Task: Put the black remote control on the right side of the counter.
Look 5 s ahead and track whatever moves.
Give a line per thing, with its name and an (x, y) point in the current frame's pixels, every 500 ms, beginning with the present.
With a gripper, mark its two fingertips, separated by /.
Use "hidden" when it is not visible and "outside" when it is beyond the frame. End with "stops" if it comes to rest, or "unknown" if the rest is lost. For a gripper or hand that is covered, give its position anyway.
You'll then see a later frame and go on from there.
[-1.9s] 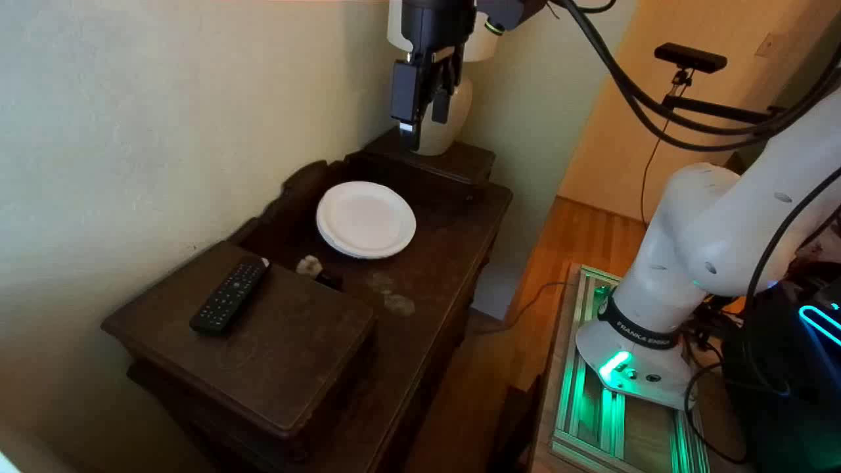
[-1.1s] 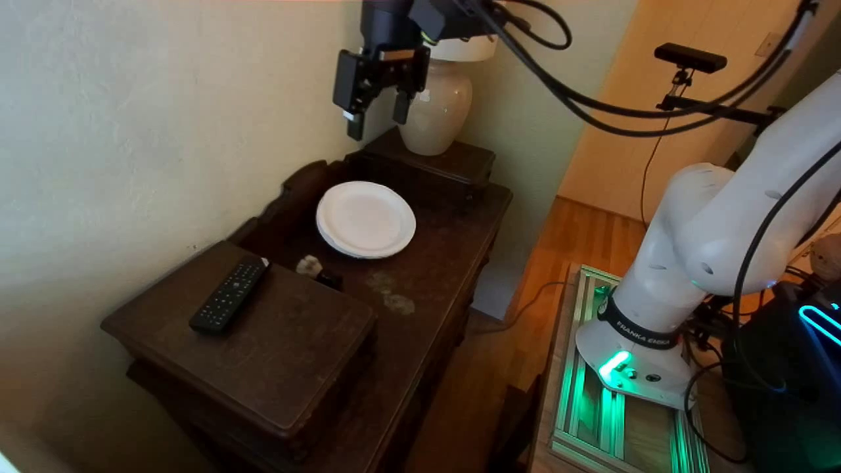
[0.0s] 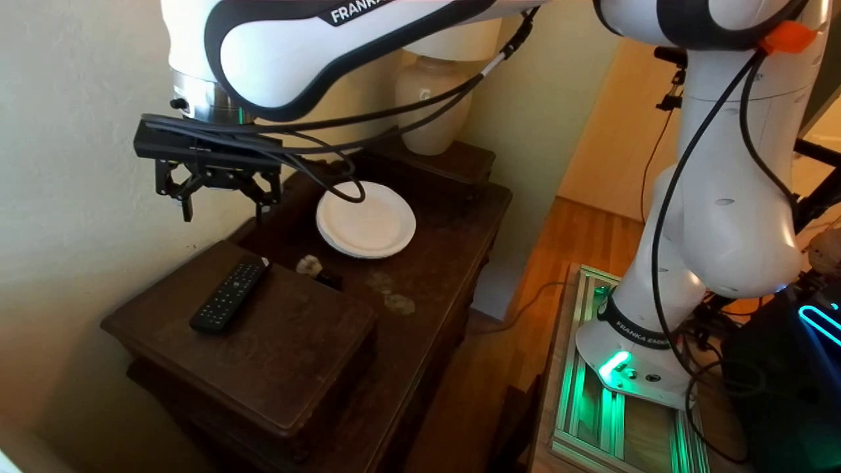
gripper: (257, 220)/(193, 216) (260, 228)/(197, 223) (268, 252)/(213, 247) (268, 266)/(216, 261) (266, 272)/(216, 266) (271, 277)/(223, 272) (264, 282)/(232, 279) (249, 287)/(213, 282) (257, 278)/(221, 265) (262, 276)/(227, 262) (265, 275)/(224, 260)

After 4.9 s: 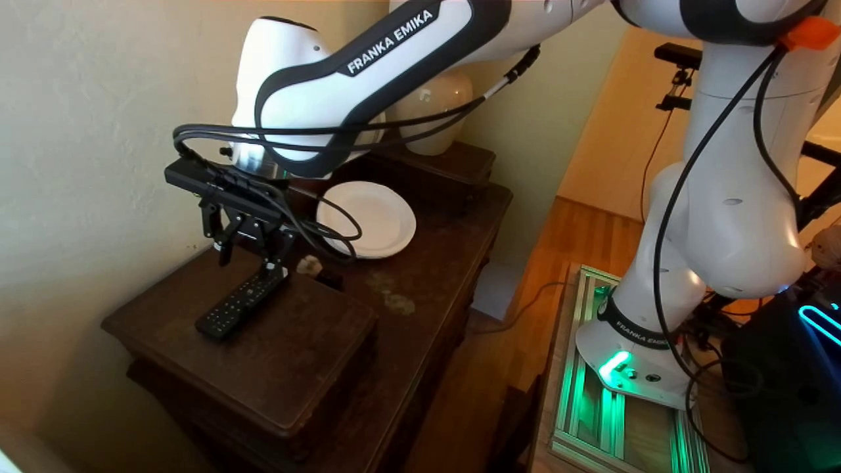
black remote control: (242, 301) (242, 301) (242, 301) (242, 301) (240, 302) (242, 302) (290, 282) (334, 265) (360, 255) (386, 245) (386, 252)
gripper: (262, 276)/(226, 262) (275, 272)/(227, 251) (286, 277)/(246, 256) (281, 292)/(242, 271) (276, 295)/(248, 280) (274, 296)/(249, 283) (307, 290)/(282, 275) (365, 268)/(347, 249) (414, 256)/(398, 238) (412, 254)/(395, 235) (402, 255)/(385, 239)

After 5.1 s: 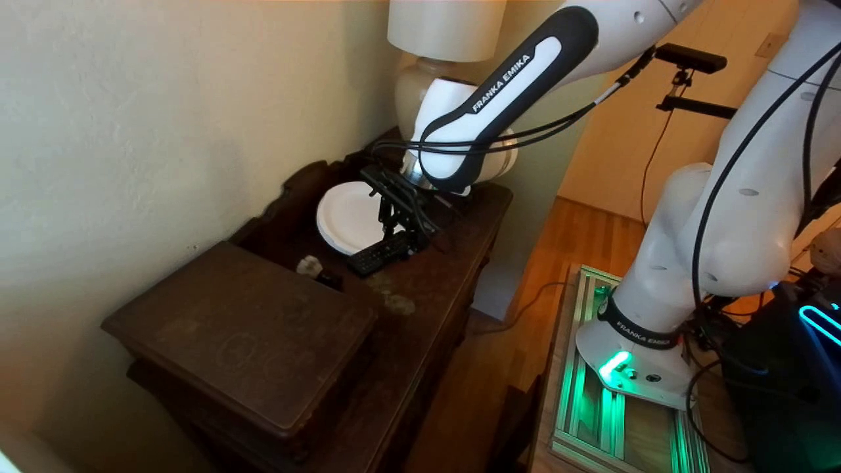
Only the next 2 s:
black remote control: (385, 254) (390, 283) stops
gripper: (404, 259)/(387, 244) (413, 282)/(396, 271) (407, 285)/(386, 273) (408, 288)/(379, 270) (422, 258)/(389, 238)

